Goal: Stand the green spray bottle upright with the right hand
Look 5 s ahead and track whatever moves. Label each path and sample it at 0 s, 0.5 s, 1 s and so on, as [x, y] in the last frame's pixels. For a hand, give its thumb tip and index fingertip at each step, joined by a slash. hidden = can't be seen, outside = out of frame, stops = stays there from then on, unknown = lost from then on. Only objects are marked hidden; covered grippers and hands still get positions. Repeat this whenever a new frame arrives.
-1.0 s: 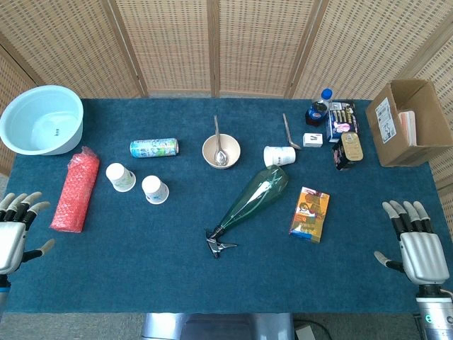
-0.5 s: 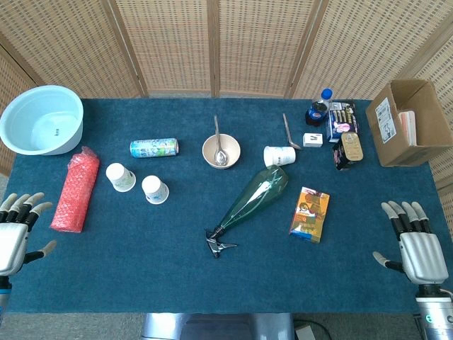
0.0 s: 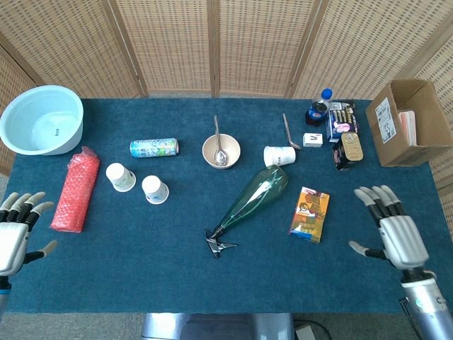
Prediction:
green spray bottle: [253, 202] [253, 202] [253, 202] [253, 202] [253, 202] [253, 202] [263, 207] [263, 211] [248, 200] [244, 194] [246, 192]
right hand: [350, 243]/[355, 191] [302, 234]/[285, 191] [263, 240]/[235, 205] [247, 239]/[217, 209] [253, 229]/[224, 203] [252, 236]/[222, 212] [248, 237]/[226, 216] [241, 235]/[222, 215] [234, 211]/[231, 185] [234, 195]/[239, 171] [240, 190]/[244, 170]

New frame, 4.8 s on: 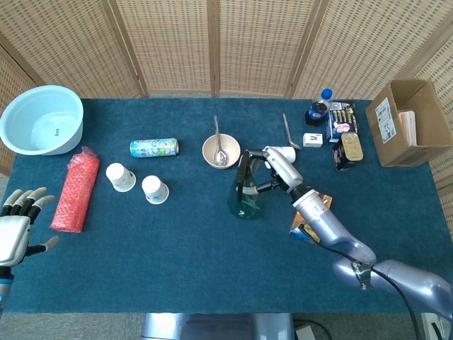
left hand: [58, 237]/[54, 197] [61, 237]/[57, 197] [60, 237]/[57, 196] [61, 237]/[57, 196] [62, 236]/[58, 196] [63, 236]/[59, 195] [66, 236]/[63, 195] [66, 236]/[62, 195] [53, 239]/[47, 198] [38, 247]/[28, 208] [30, 253]/[19, 216]
right hand: [237, 189]/[243, 169] [243, 191]/[245, 172] [245, 195]/[243, 171] [246, 197]/[240, 169] [245, 197]/[239, 166] [248, 195]/[242, 164] [261, 195]/[256, 164] [295, 195]/[292, 163] [344, 195]/[347, 166] [389, 209]/[397, 184] [413, 222]/[424, 200]

